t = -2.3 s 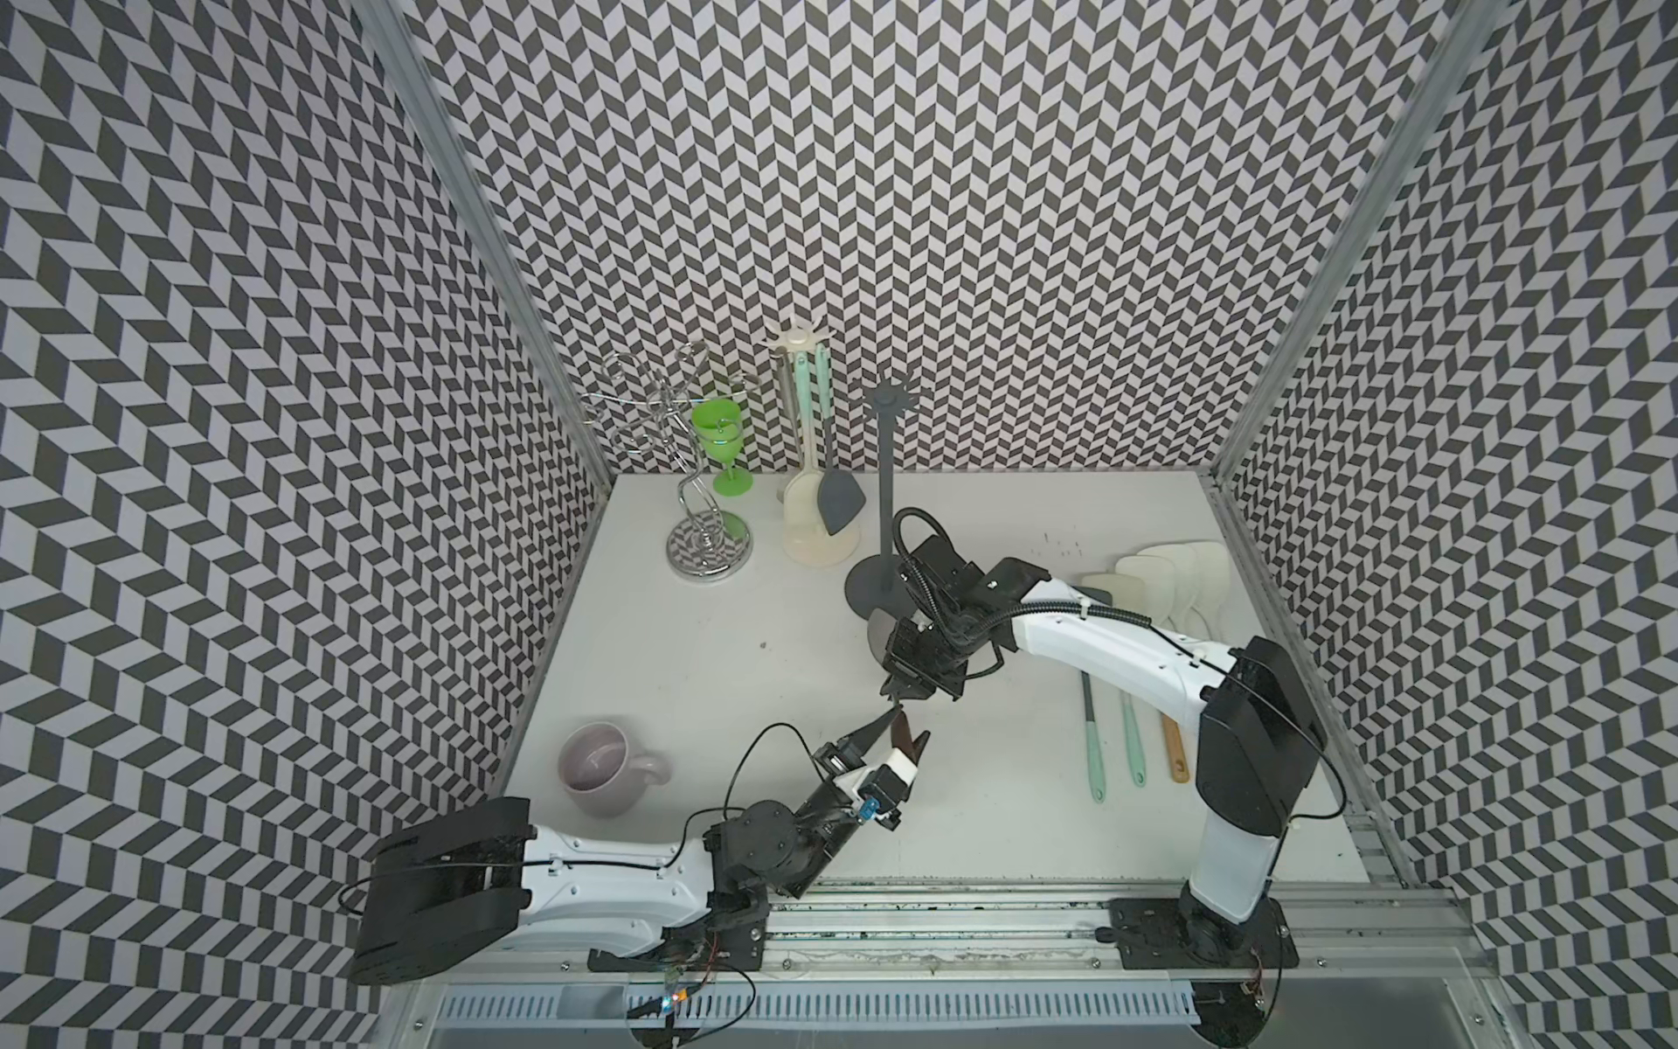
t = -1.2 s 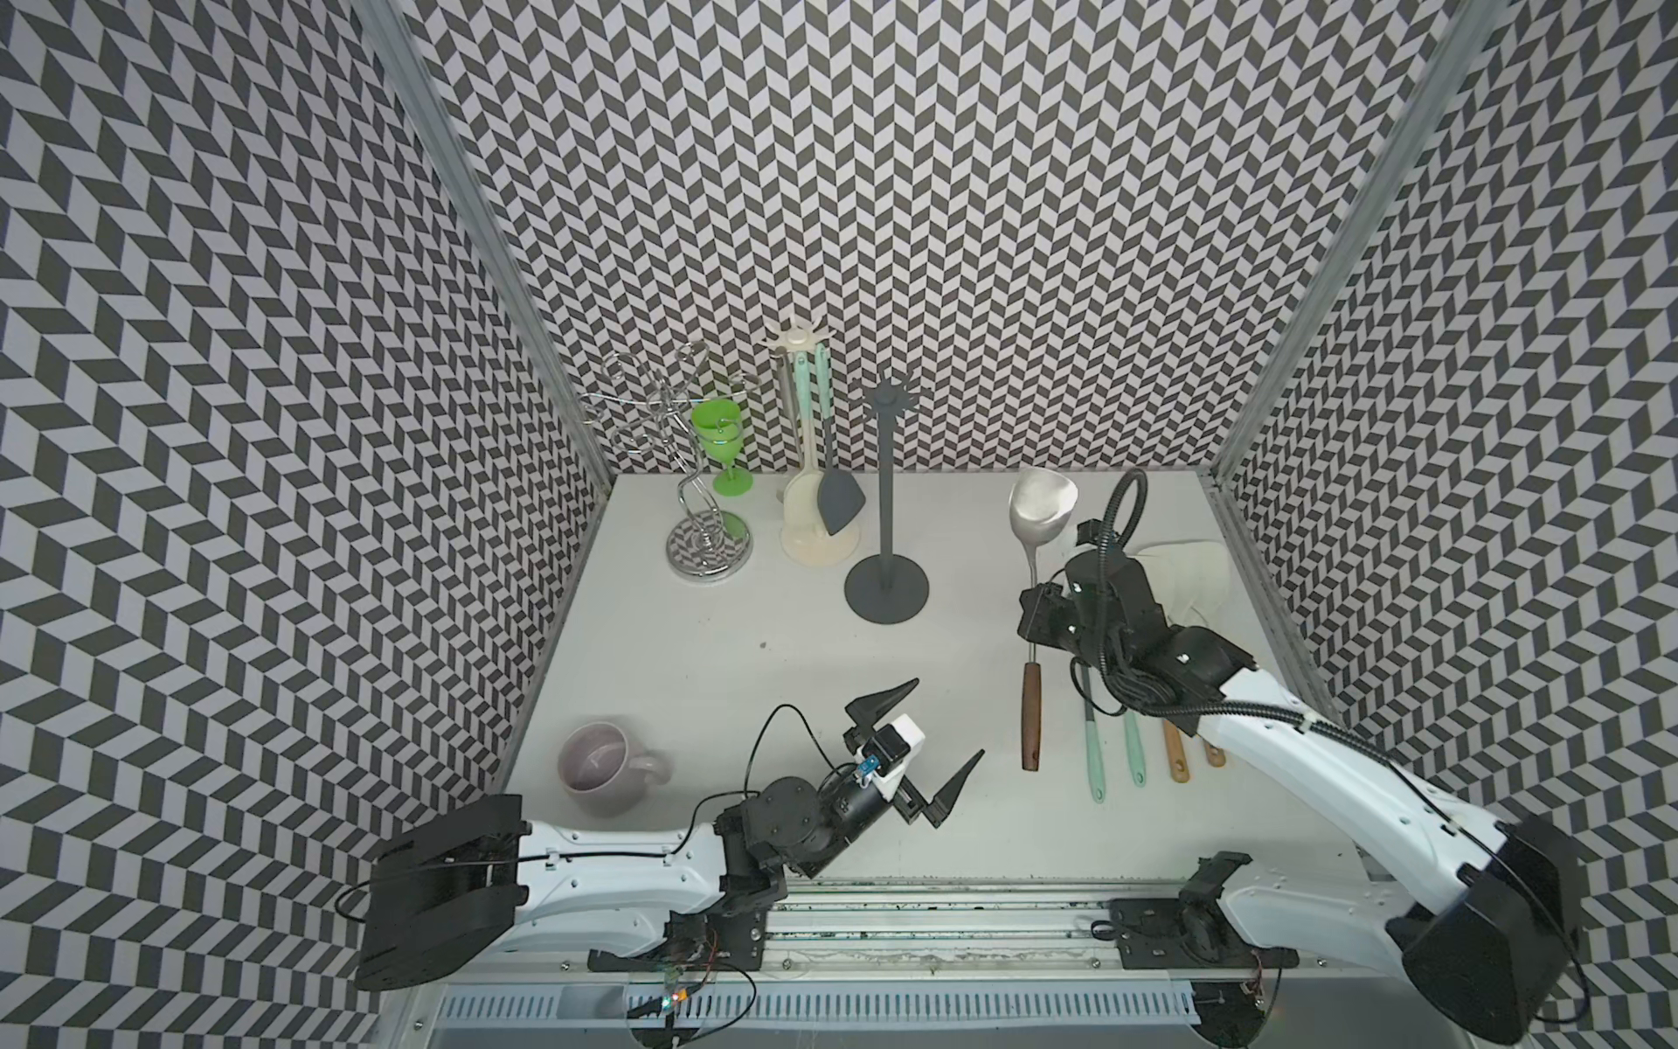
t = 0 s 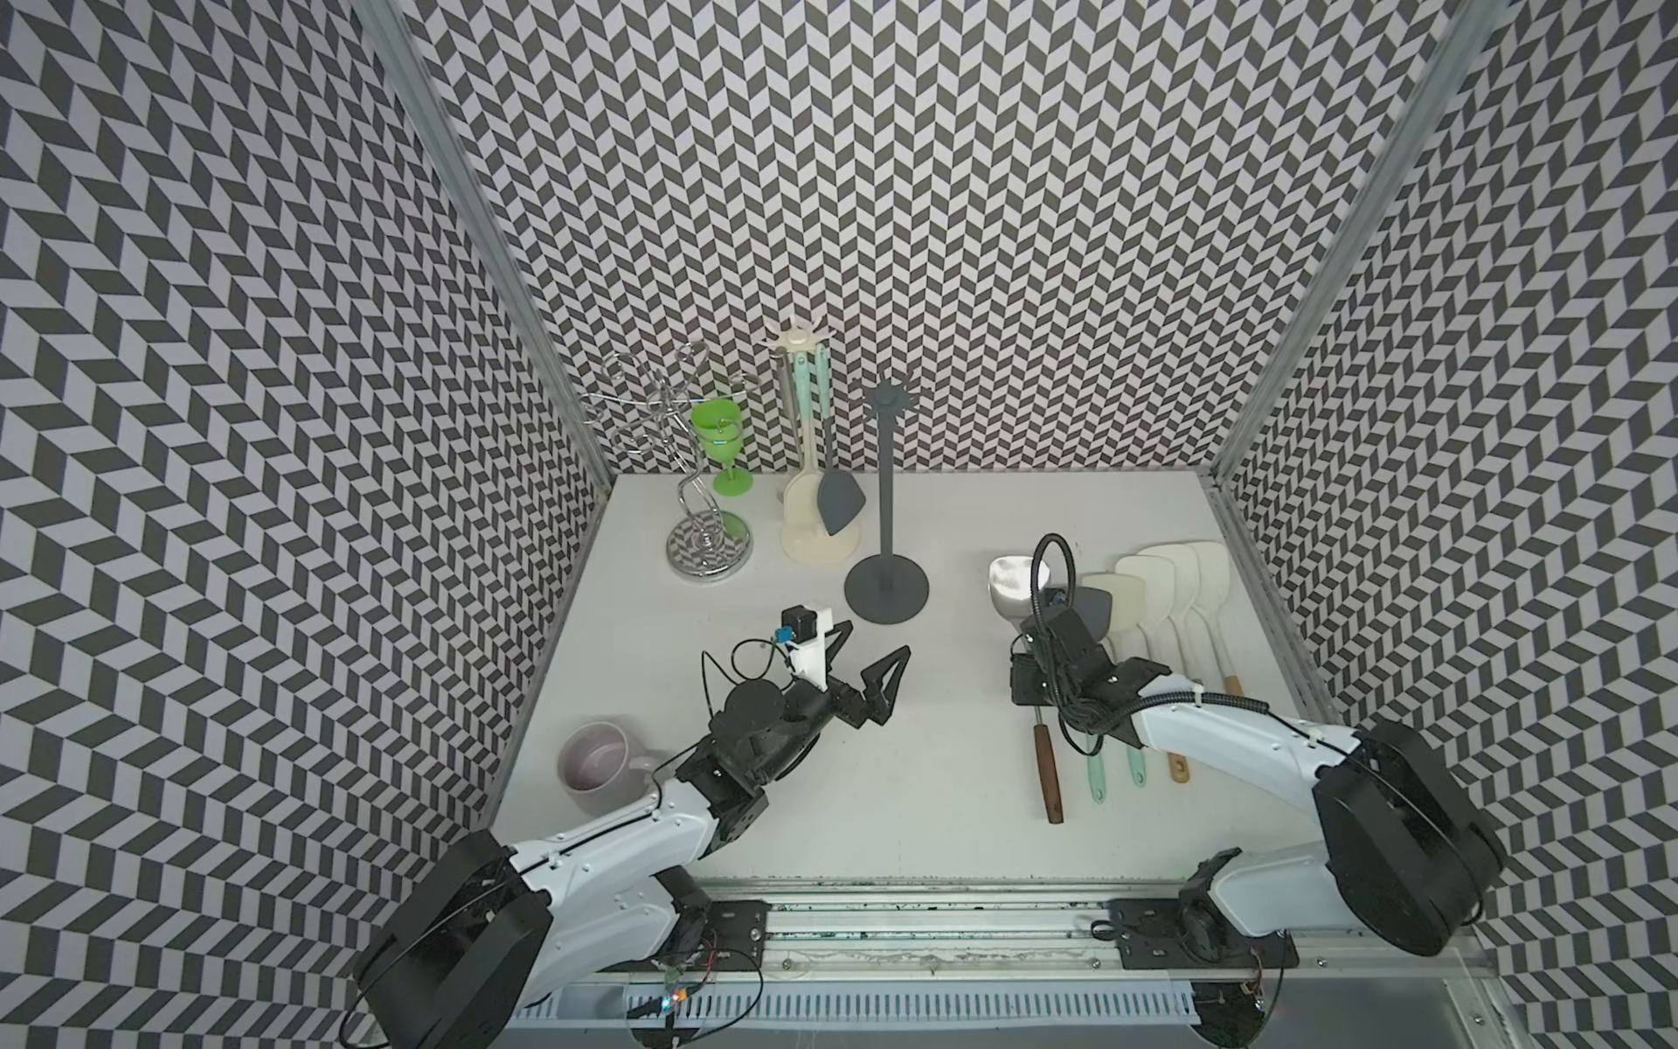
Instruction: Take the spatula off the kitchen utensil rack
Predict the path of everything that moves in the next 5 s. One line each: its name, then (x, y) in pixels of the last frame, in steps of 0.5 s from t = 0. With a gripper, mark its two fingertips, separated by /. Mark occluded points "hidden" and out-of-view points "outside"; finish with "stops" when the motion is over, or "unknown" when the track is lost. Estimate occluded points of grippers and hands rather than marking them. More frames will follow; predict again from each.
left gripper: (852, 624)/(910, 648) (850, 626)/(907, 650) (849, 627)/(907, 650) (847, 627)/(904, 651) (845, 625)/(903, 652) (838, 623)/(896, 653) (830, 626)/(887, 655) (825, 636)/(880, 656) (821, 633)/(877, 642) stops
right gripper: (1020, 684)/(1041, 684) (1031, 689)/(1052, 689) (1035, 690)/(1056, 690) (1032, 702)/(1059, 702) (1025, 693)/(1059, 695) (1020, 665)/(1052, 680) (1015, 632)/(1039, 668) (990, 618)/(1010, 671) (925, 603)/(958, 651) (891, 565)/(921, 607) (871, 527)/(897, 564)

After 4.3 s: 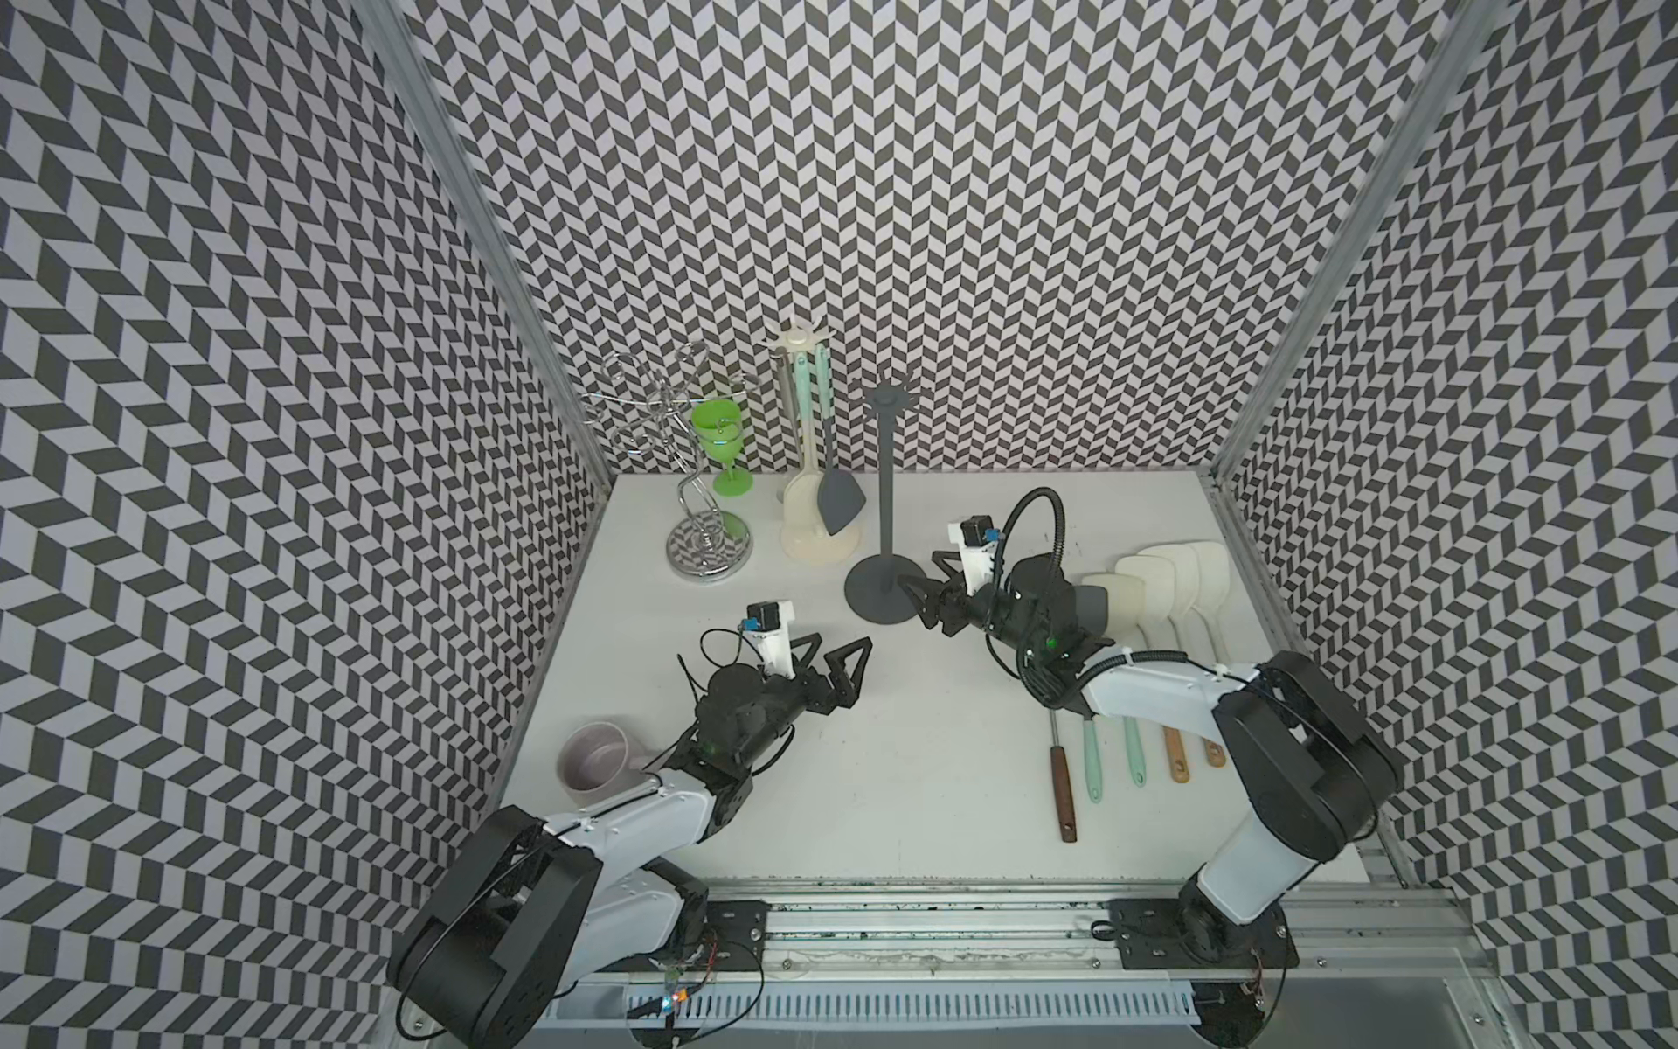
dark grey utensil rack: (886, 511) (886, 511) (888, 510) (909, 498) (971, 463) (1020, 437) (1027, 441) (1033, 456) stops
left gripper: (821, 635)/(873, 640) (821, 628)/(873, 635) (820, 624)/(871, 633) (818, 624)/(868, 635) (817, 625)/(867, 635) (815, 627)/(865, 635) (815, 627)/(865, 637) (814, 624)/(863, 636) (804, 620)/(855, 631) (789, 611)/(845, 613) (796, 544)/(842, 543)
right gripper: (899, 580)/(931, 624) (879, 542)/(907, 581) (874, 522)/(896, 552) (899, 511)/(915, 532) (958, 484)/(974, 501) (1004, 465)/(1020, 478) (1012, 464)/(1027, 478) (1019, 469)/(1033, 492) (1024, 485)/(1038, 528) (993, 516)/(1016, 566) (968, 539)/(995, 587)

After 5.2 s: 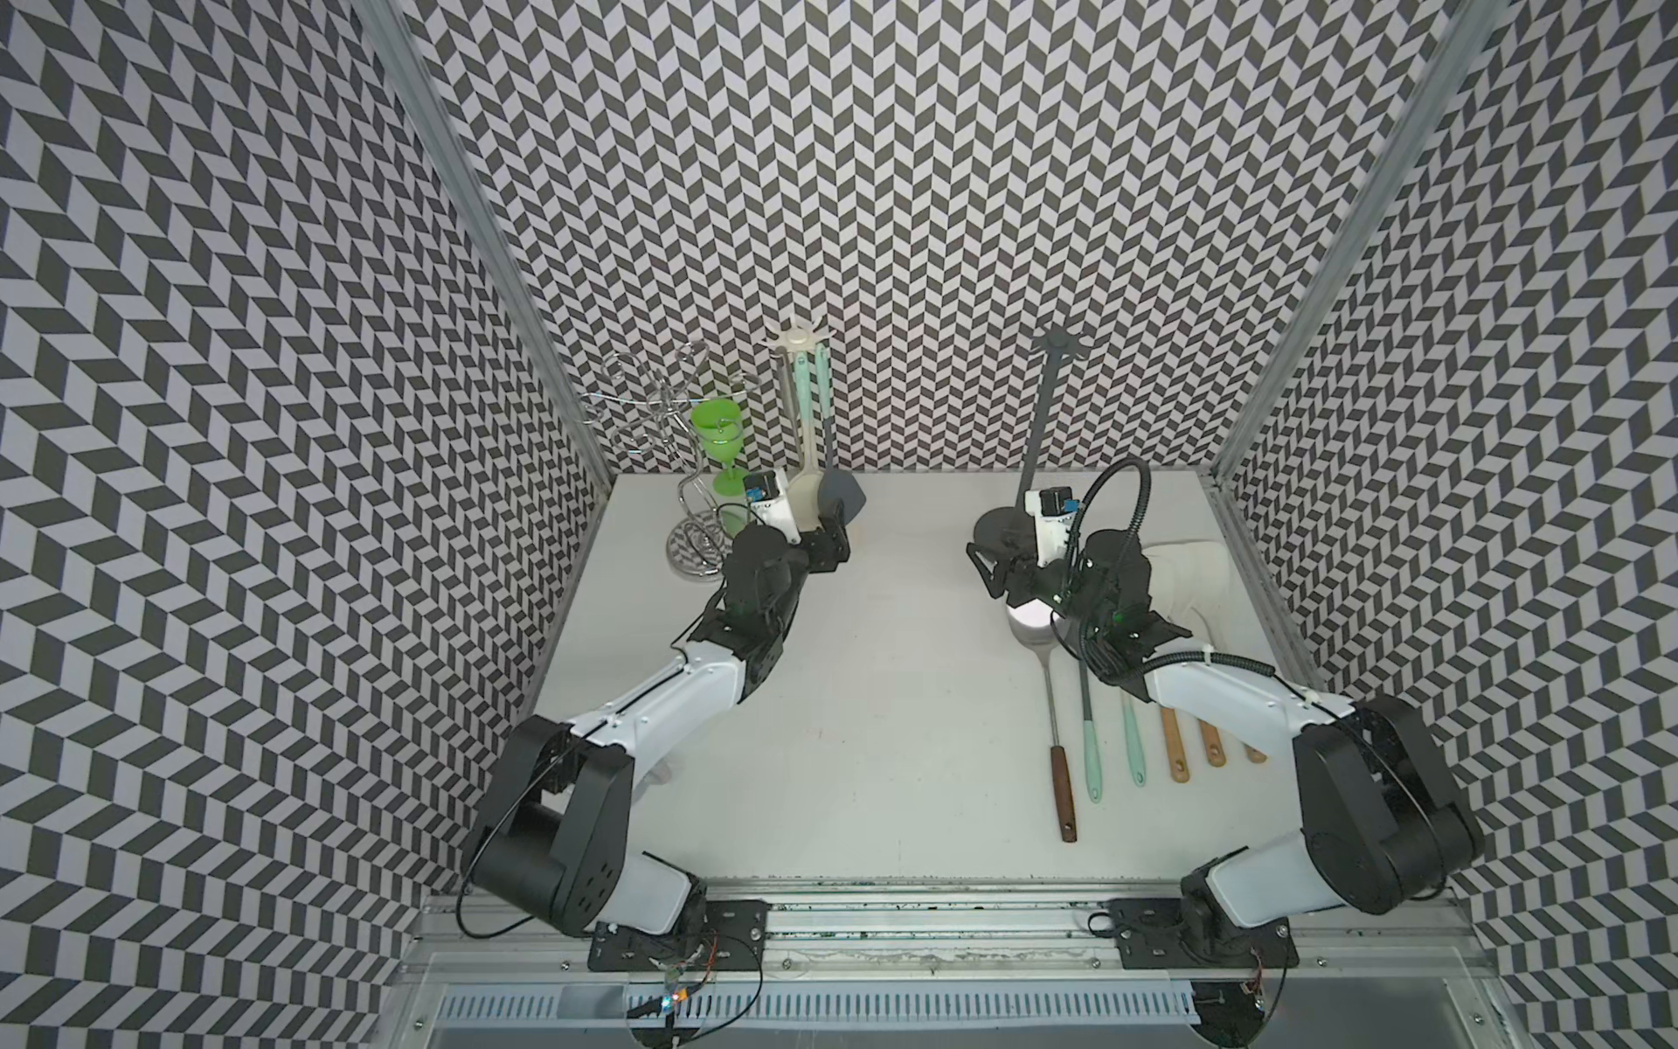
grey spatula with mint handle: (834, 446) (834, 446) (832, 443) (829, 435) (829, 433) (829, 427) (834, 427) (842, 433) (847, 422) (887, 450) (933, 507)
left gripper: (802, 514)/(842, 514) (823, 459)/(868, 459) (823, 450)/(851, 450) (823, 462)/(842, 462) (825, 458)/(842, 458) (826, 446)/(842, 446) (829, 448)/(844, 448) (831, 456)/(847, 456) (838, 445)/(857, 445) (878, 467)/(896, 468) (930, 503)/(947, 510)
right gripper: (968, 548)/(994, 595) (968, 566)/(999, 614) (968, 567)/(999, 614) (968, 569)/(999, 616) (966, 571)/(997, 616) (962, 572)/(994, 616) (962, 572)/(994, 616) (962, 572)/(994, 616) (968, 566)/(999, 614) (988, 549)/(1016, 599) (1012, 510)/(1026, 560)

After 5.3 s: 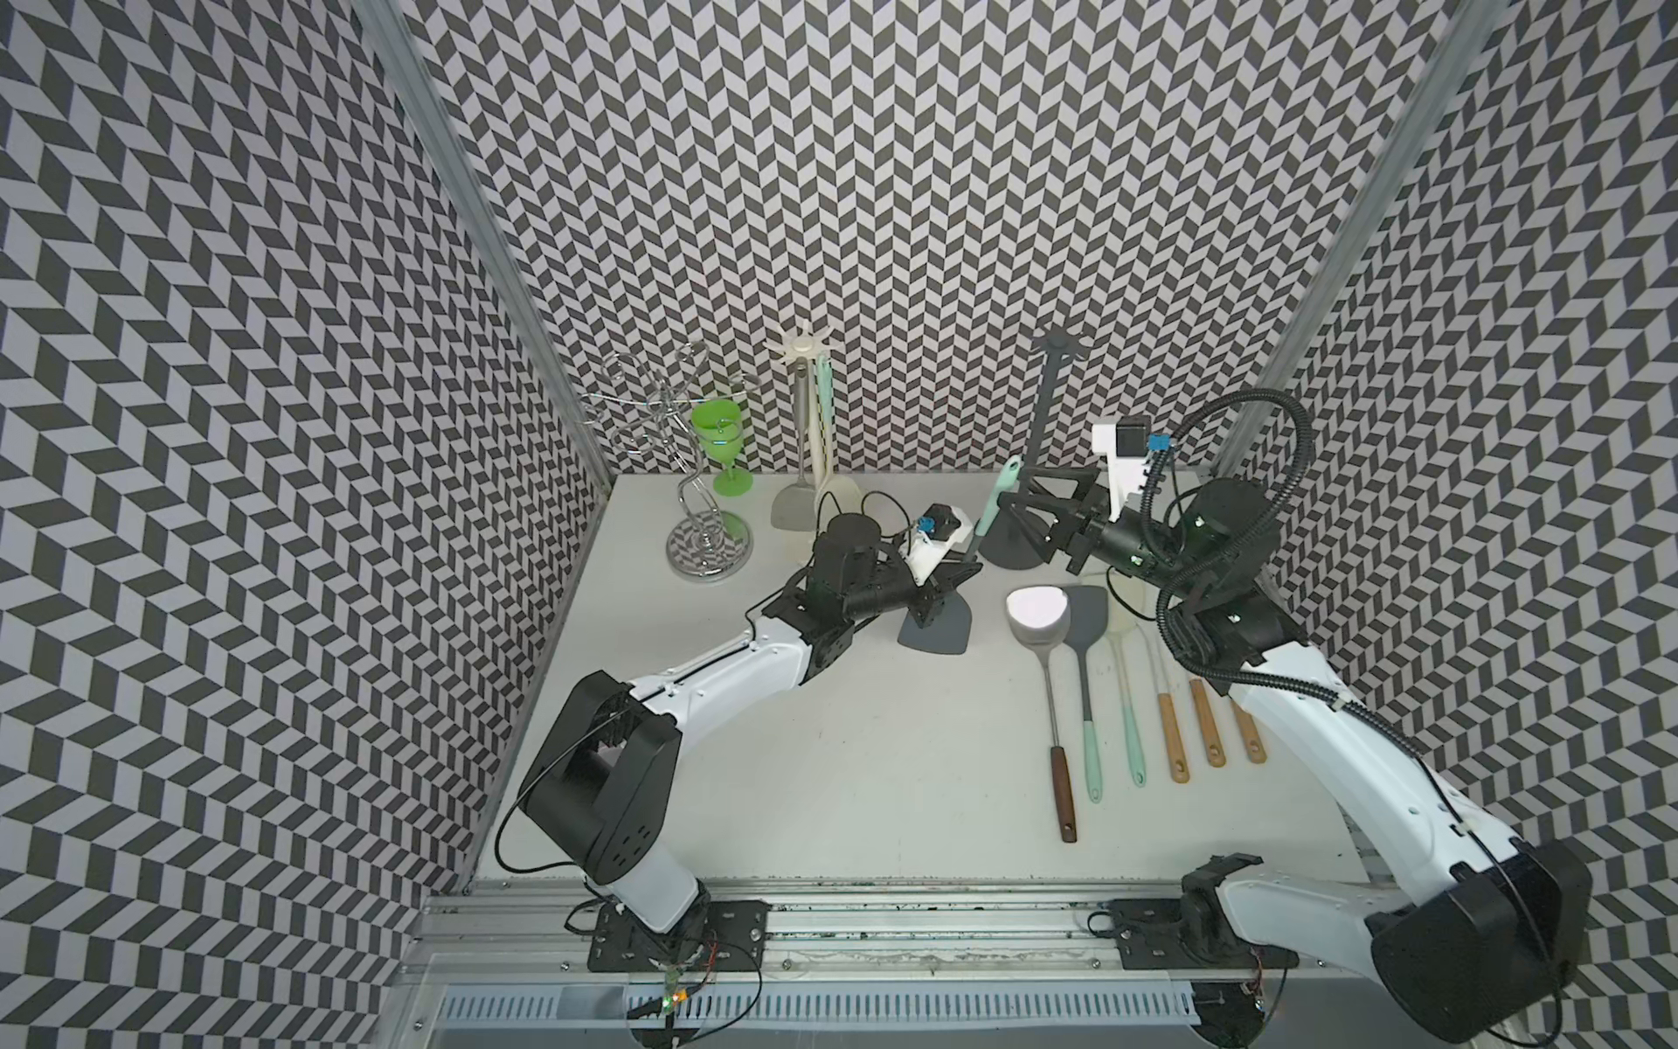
grey spatula with mint handle: (965, 561) (968, 571) (968, 581) (969, 577) (978, 561) (981, 552) (967, 566) (960, 563) (932, 551) (847, 554) (927, 646)
left gripper: (965, 553)/(981, 564) (968, 564)/(984, 574) (965, 557)/(988, 581) (942, 535)/(960, 563) (928, 530)/(939, 558) (942, 535)/(962, 583) (960, 541)/(971, 578) (963, 544)/(970, 567) (937, 543)/(945, 556) (854, 544)/(858, 562) (925, 641)/(938, 643)
right gripper: (1012, 475)/(1002, 511) (1005, 487)/(1005, 515) (1002, 494)/(1008, 515) (1018, 502)/(1018, 524) (1042, 514)/(1031, 536) (1042, 531)/(1027, 545) (1015, 557)/(1001, 565) (1009, 569)/(992, 575) (1050, 565)/(989, 591) (1034, 579)/(965, 603) (1047, 569)/(1013, 601)

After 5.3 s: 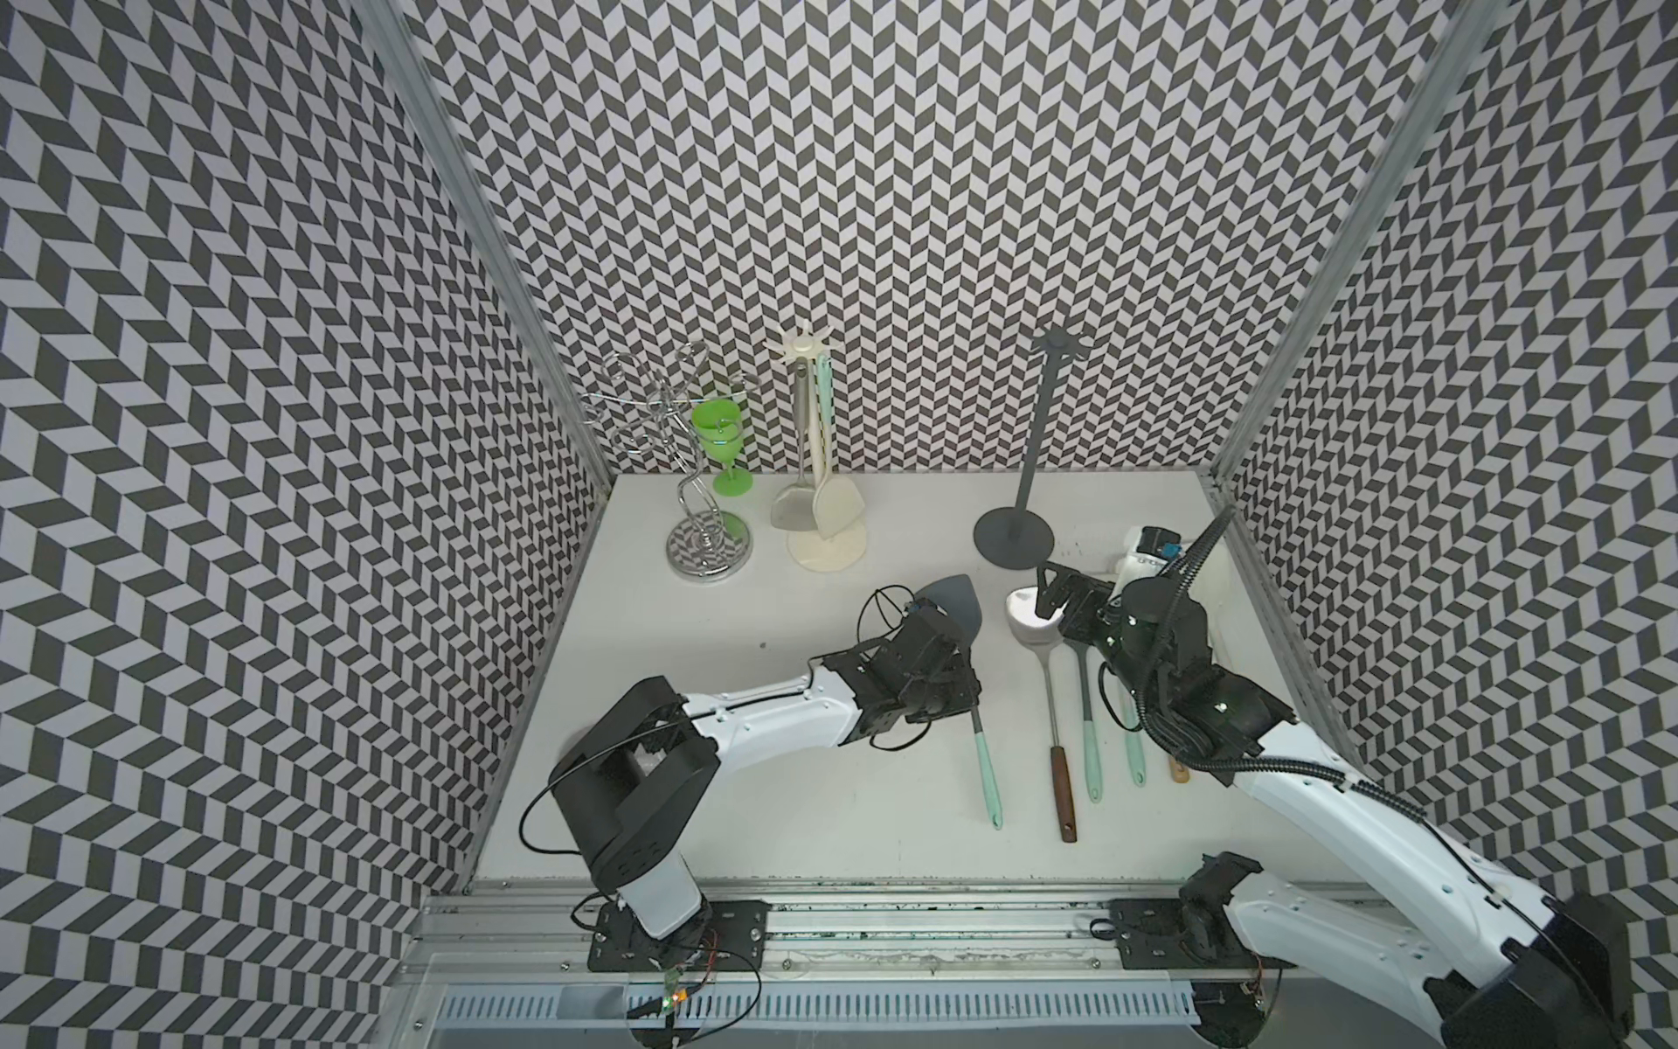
grey spatula with mint handle: (970, 695) (999, 697) stops
left gripper: (962, 692)/(981, 687) (991, 697)/(1010, 694) (996, 708)/(1015, 705) (996, 712)/(1015, 709) (995, 711)/(1017, 708) (991, 705)/(1023, 703) (986, 692)/(1015, 698) (949, 632)/(960, 679) (877, 630)/(887, 673) (836, 617)/(851, 643) (803, 602)/(824, 608)
right gripper: (1054, 564)/(1038, 601) (1059, 563)/(1046, 602) (1066, 568)/(1052, 607) (1067, 568)/(1054, 608) (1067, 568)/(1055, 610) (1067, 572)/(1057, 614) (1062, 587)/(1057, 632) (1033, 624)/(1057, 690) (996, 631)/(1024, 688) (942, 580)/(970, 633) (885, 516)/(912, 565)

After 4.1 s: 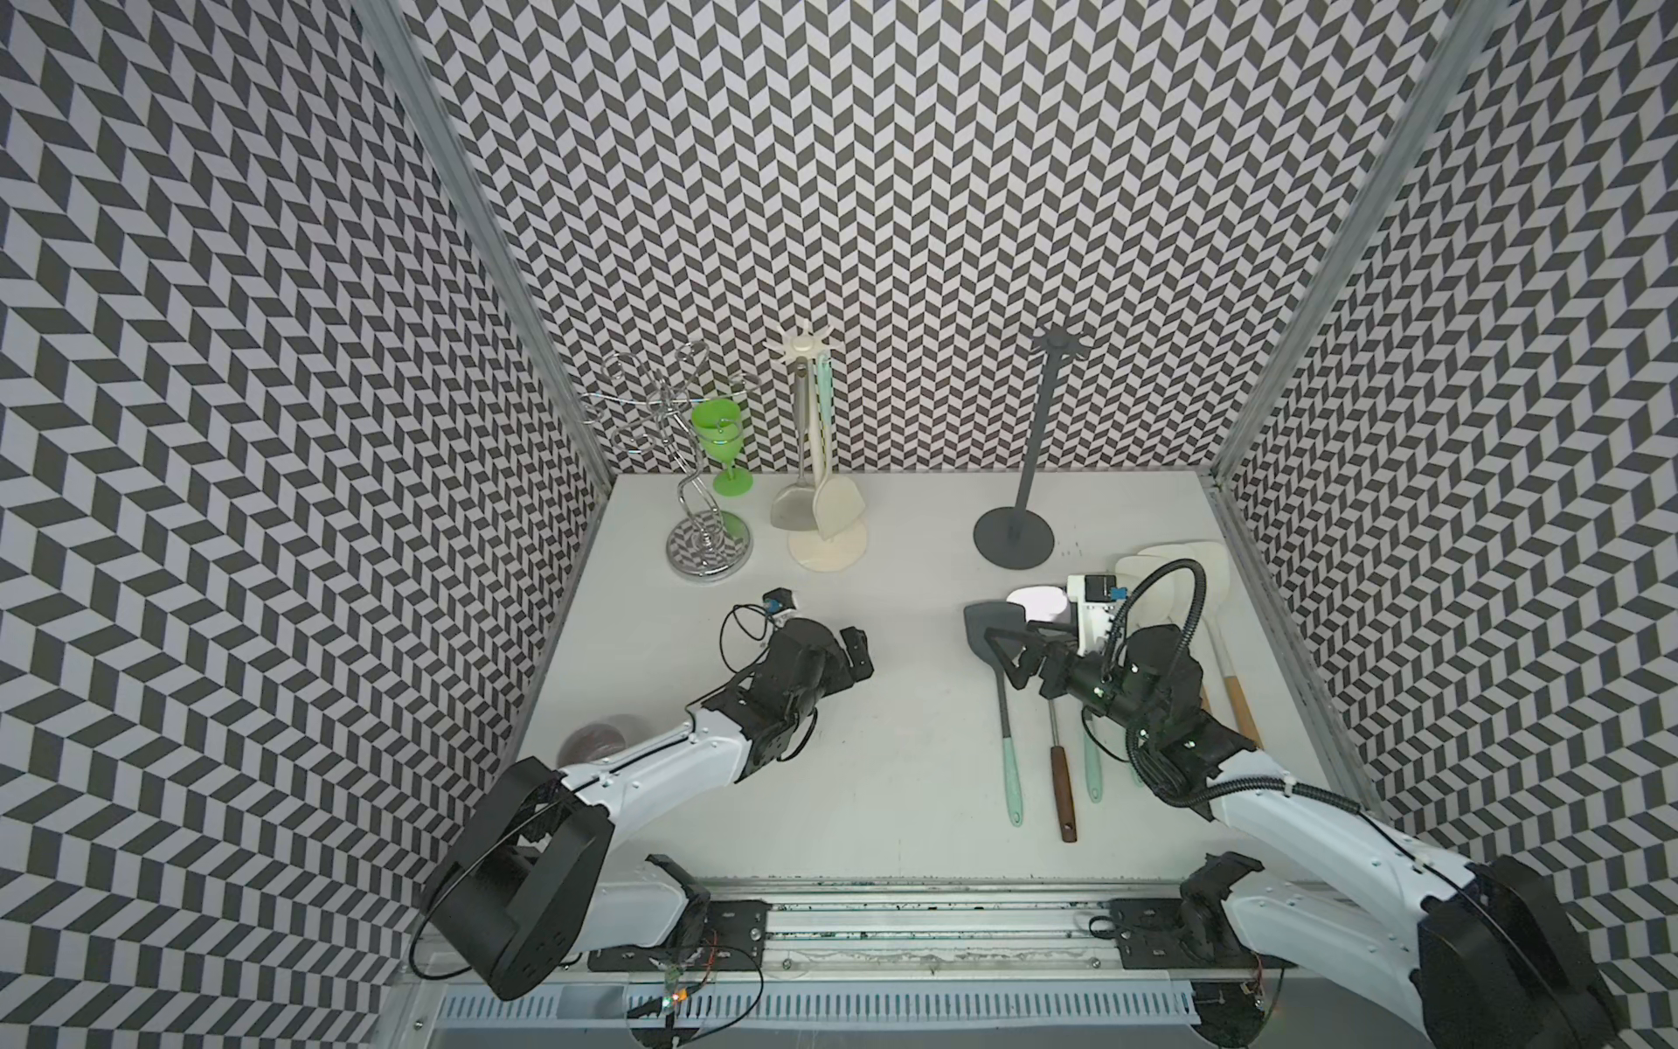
cream spatula with mint handle: (831, 451) (831, 451) (831, 451) (831, 451) (831, 450) (825, 451) (827, 460) (839, 461) (853, 462) (895, 505) (922, 573)
left gripper: (863, 629)/(873, 671) (829, 614)/(846, 636) (796, 599)/(819, 601) (776, 590)/(802, 580) (777, 591)/(803, 580) (776, 590)/(804, 577) (770, 589)/(799, 576) (767, 592)/(797, 577) (761, 594)/(797, 575) (769, 591)/(814, 577) (815, 578)/(854, 573)
right gripper: (989, 632)/(1017, 687) (931, 567)/(959, 620) (873, 503)/(900, 552) (831, 457)/(857, 503) (817, 443)/(843, 486) (811, 439)/(835, 472) (817, 445)/(836, 467) (828, 447)/(846, 466) (842, 449)/(860, 467) (879, 492)/(899, 506) (901, 559)/(920, 566)

